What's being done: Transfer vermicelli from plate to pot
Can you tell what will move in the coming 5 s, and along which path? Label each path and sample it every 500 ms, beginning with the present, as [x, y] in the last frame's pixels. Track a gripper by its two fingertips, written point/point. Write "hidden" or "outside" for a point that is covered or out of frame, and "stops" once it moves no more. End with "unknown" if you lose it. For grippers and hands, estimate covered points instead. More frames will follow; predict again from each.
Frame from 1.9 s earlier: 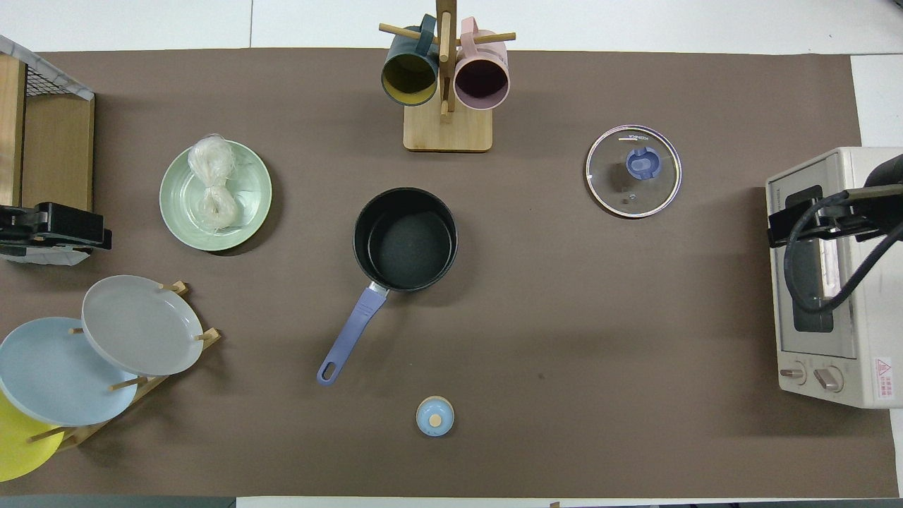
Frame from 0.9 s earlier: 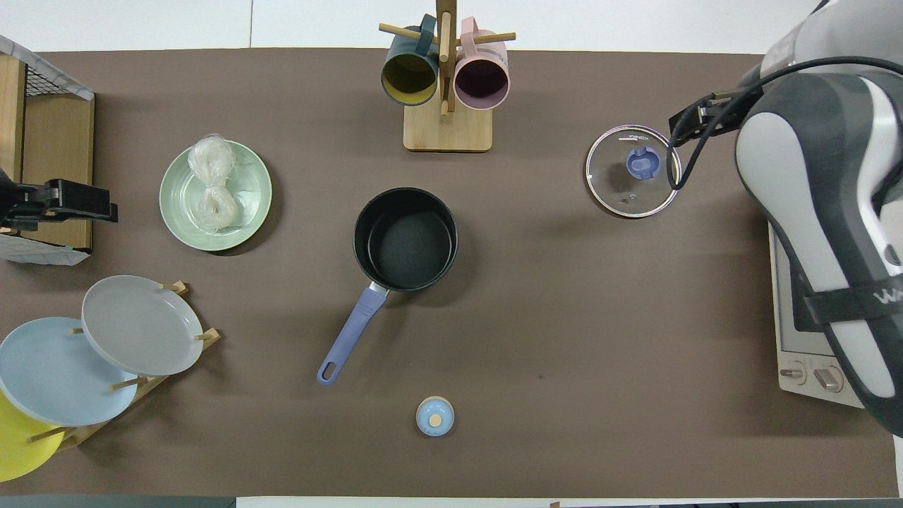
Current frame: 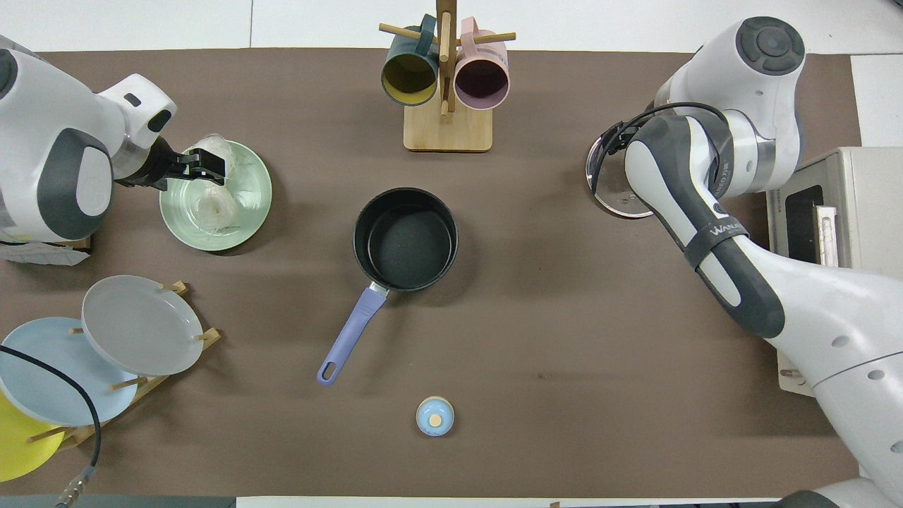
white vermicelli bundle: [214, 183] [214, 183] [214, 183] [214, 183] [212, 180] [193, 167] [176, 162] [280, 189] [364, 214] [396, 233] [410, 240]
glass lid with blue knob: [634, 171] [634, 171] [634, 171] [635, 171] [636, 172] [606, 176] [537, 207] [547, 207] [557, 206] stops
robot's left gripper: [216, 177]/[164, 182] [230, 179]/[179, 179] [237, 181]/[188, 180] [237, 187]/[194, 186] [224, 186]/[209, 185] [205, 171]/[189, 171] [190, 166]/[172, 170] [324, 191]/[306, 198] [403, 243]/[388, 249] [409, 238]/[394, 244] [418, 237]/[404, 243]
robot's right gripper: [660, 139]/[611, 147] [660, 155]/[611, 162] [662, 157]/[618, 165] [664, 158]/[623, 165] [659, 158]/[625, 165] [639, 156]/[602, 167] [559, 195]/[518, 203] [581, 188]/[540, 193] [594, 189]/[552, 194] stops

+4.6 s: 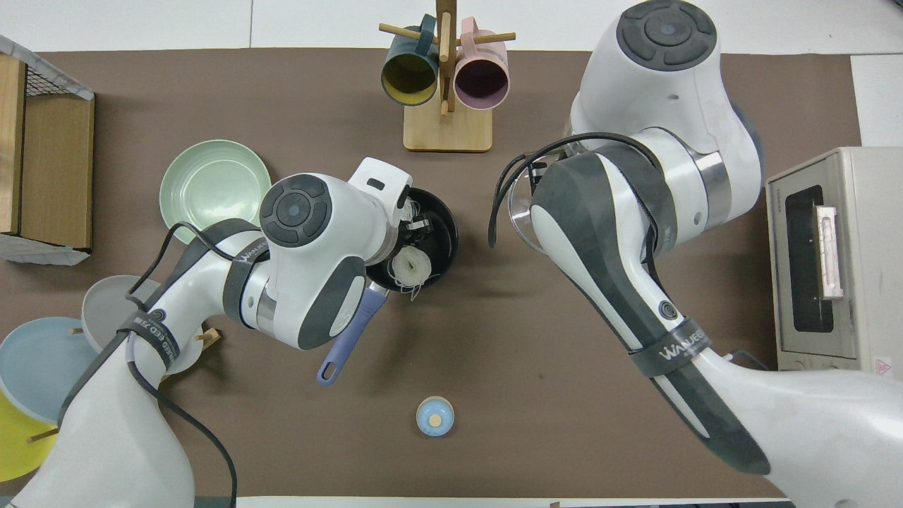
glass lid with blue knob: [563, 206] [559, 206] [558, 206] [547, 209] [512, 207] hidden hidden hidden hidden hidden hidden
robot's left gripper: [411, 237]/[397, 242] [419, 237]/[405, 242] [408, 229]/[387, 236] [375, 205]/[317, 224] [208, 211]/[137, 221] [159, 225]/[89, 230] [135, 237]/[59, 241] [125, 233]/[49, 238] [135, 230]/[60, 234] stops
robot's right gripper: [592, 190]/[550, 195] [589, 189]/[546, 195] [588, 189]/[546, 195] [582, 190]/[540, 195] [524, 203]/[479, 207] [423, 236]/[383, 238] [412, 238]/[372, 242] [426, 221]/[386, 223] [422, 227]/[383, 230] stops

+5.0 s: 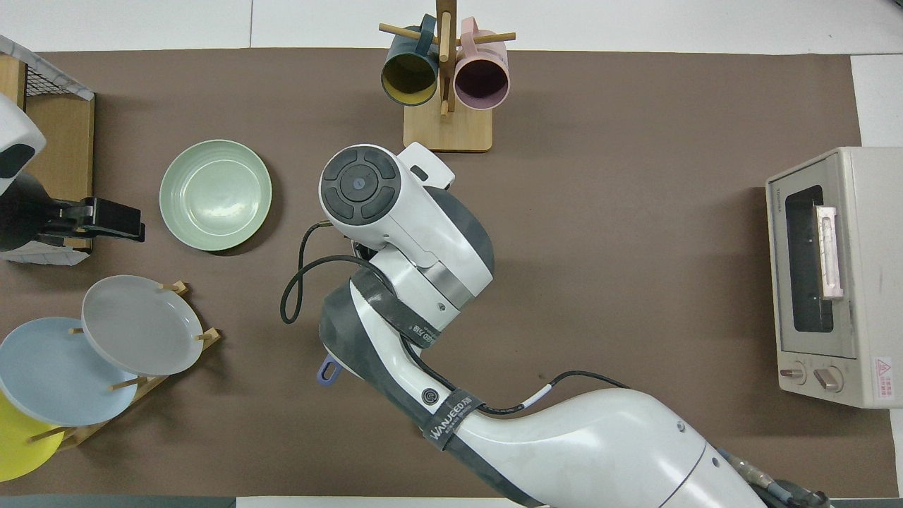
robot's right gripper: [423, 229]/[384, 232] [425, 231]/[386, 233] [424, 232]/[386, 233] [425, 232]/[385, 234] [441, 230]/[384, 232] [532, 202]/[463, 194] [682, 196]/[604, 191] [849, 219]/[761, 215] [888, 248]/[802, 243] [896, 249]/[813, 245] [886, 242]/[805, 239]

